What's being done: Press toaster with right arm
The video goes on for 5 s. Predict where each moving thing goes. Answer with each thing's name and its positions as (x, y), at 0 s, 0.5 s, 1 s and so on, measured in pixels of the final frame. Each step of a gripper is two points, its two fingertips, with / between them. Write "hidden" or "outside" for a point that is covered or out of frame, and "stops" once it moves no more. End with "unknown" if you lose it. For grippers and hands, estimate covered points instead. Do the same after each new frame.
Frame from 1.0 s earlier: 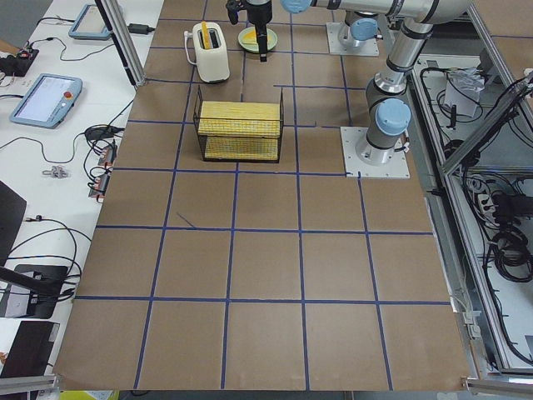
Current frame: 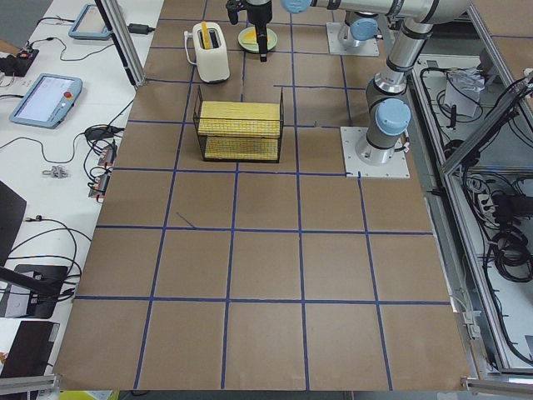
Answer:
left gripper: outside outside outside (211, 6)/(212, 6) (208, 12)/(210, 12) (205, 22)/(207, 22) (204, 23)/(207, 23) (201, 24)/(203, 24) (202, 26)/(205, 26) (204, 29)/(206, 29) (205, 31)/(207, 31)

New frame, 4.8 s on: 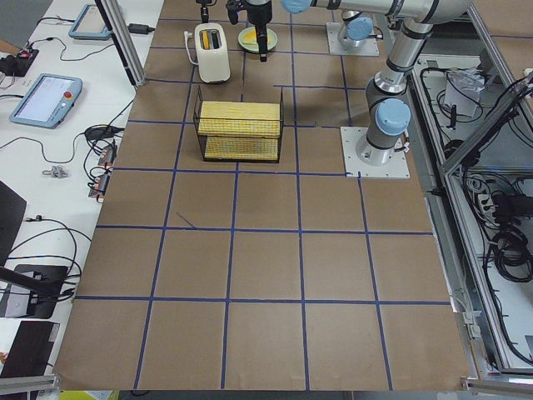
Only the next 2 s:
left gripper: (205, 31)/(207, 31) (205, 31)/(207, 31) (203, 11)/(206, 11) outside outside

